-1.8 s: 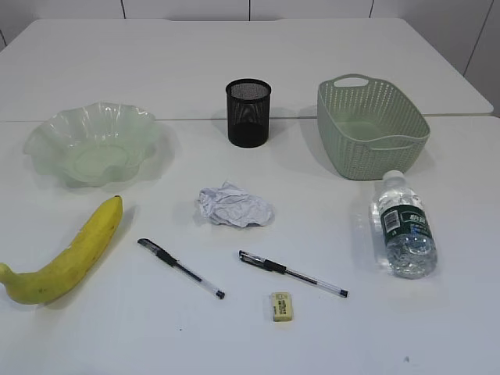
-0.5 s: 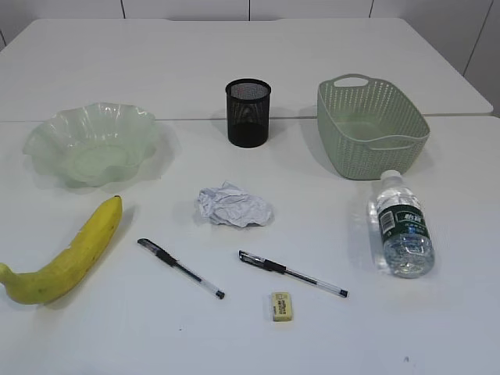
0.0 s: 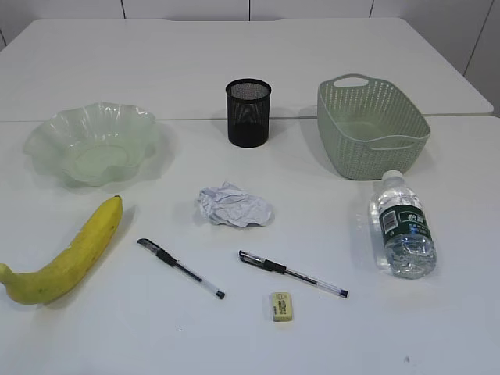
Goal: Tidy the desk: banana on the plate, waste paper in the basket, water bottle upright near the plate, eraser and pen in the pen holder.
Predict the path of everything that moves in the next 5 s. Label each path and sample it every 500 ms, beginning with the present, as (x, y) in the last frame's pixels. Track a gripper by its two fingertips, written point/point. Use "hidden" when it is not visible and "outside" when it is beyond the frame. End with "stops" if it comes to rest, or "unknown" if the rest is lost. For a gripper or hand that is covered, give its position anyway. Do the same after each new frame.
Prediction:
robot's left gripper: outside outside outside outside outside outside outside outside outside/(40, 196) (32, 180)/(71, 181) (48, 221)/(85, 221)

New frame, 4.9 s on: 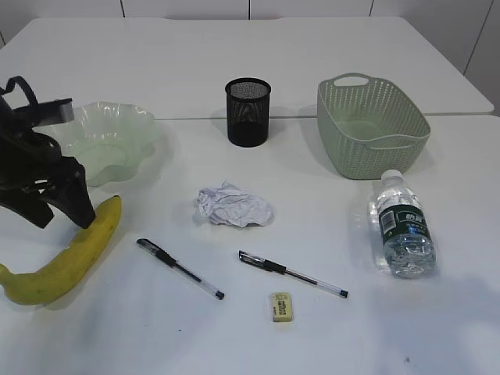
yellow banana: (70, 259) (70, 259) (70, 259) (70, 259) (70, 259) (70, 259) (70, 259) (70, 260) (73, 241) (80, 159) (87, 85)
robot's left gripper: (46, 214)/(84, 214) (49, 232)/(86, 231) (58, 236)/(94, 238) (58, 241)/(93, 244) (60, 249)/(95, 252) (59, 250)/(88, 253) (58, 250)/(82, 255) (60, 258)/(80, 262) (59, 260)/(75, 263) (85, 144)/(101, 146) (83, 55)/(99, 60)

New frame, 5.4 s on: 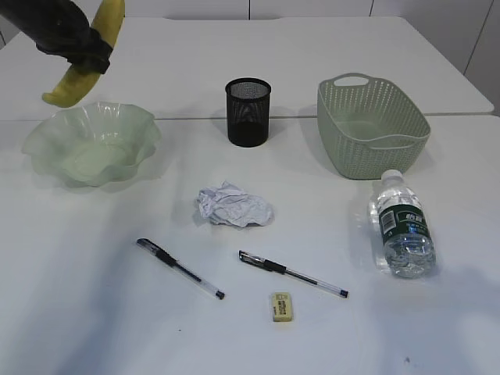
yellow banana: (89, 56) (86, 111) (89, 124) (92, 138) (90, 150) stops
robot's left gripper: (82, 46)/(99, 53) (80, 104)/(95, 109) (85, 133)/(99, 138) (87, 128)/(106, 134) (85, 123)/(112, 131) (75, 133)/(101, 142) (62, 87)/(90, 97) (30, 30)/(62, 40) outside outside outside
robot's right gripper: outside outside outside outside outside outside outside (451, 192)/(496, 191) (381, 188)/(417, 190) (346, 178)/(373, 171) (264, 199)/(283, 186)

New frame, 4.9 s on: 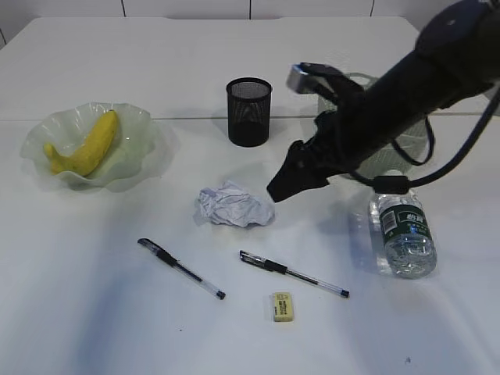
crumpled white paper: (234, 206) (234, 206) (234, 206) (234, 206) (234, 206) (234, 207) (231, 200) (228, 166) (242, 86) (306, 78) (354, 77)
robot's right gripper: (273, 196)/(293, 185) (270, 190)/(283, 167) (260, 195)/(272, 171) (239, 187)/(254, 165) (230, 207)/(245, 185) (228, 218)/(242, 197) (230, 196)/(231, 195) (222, 153)/(222, 152) (250, 70)/(251, 69) (344, 31)/(345, 31) (351, 83)/(351, 83)

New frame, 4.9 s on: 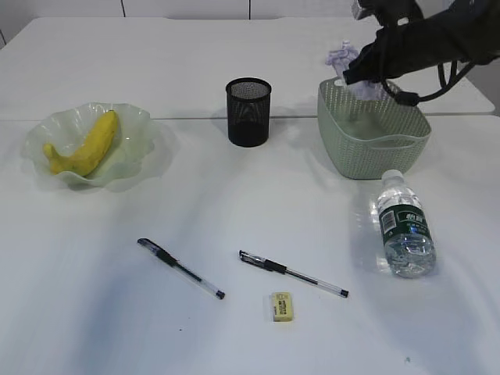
crumpled white paper: (354, 72) (355, 93) (357, 113) (358, 130) stops
robot's right gripper: (353, 71)/(354, 71) (355, 98)/(355, 98) (366, 108)/(377, 101) (360, 114)/(374, 106) (370, 71)/(386, 65) (394, 72)/(411, 71) (419, 87)/(440, 88) (417, 86)/(443, 90) (409, 101)/(453, 113) (400, 147)/(443, 157) (389, 174)/(431, 184)

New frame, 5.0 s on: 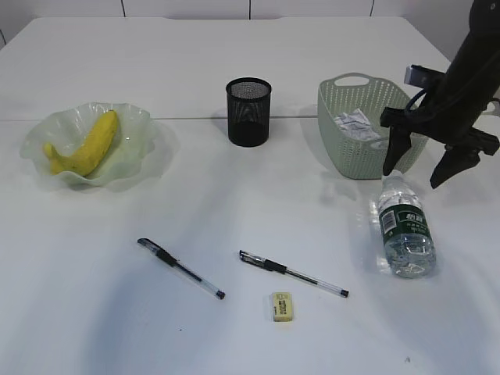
crumpled white paper: (359, 129) (359, 129) (359, 129) (359, 129) (359, 129) (359, 129) (359, 129) (354, 121) (350, 116) stops
clear water bottle with green label: (405, 226) (405, 226) (401, 226) (403, 226) (405, 225) (406, 224) (407, 224) (396, 186) (368, 128) (328, 69) (292, 14)
green plastic basket: (372, 128) (372, 128) (372, 128) (372, 128) (372, 128) (372, 128) (372, 128) (367, 122) (364, 117) stops
robot's right gripper: (389, 174)/(431, 184) (379, 193)/(420, 204) (375, 203)/(416, 213) (376, 208)/(417, 217) (380, 208)/(419, 216) (385, 210)/(413, 215) (386, 210)/(411, 214) (379, 187)/(403, 192) (345, 90)/(365, 97) outside/(308, 10) outside

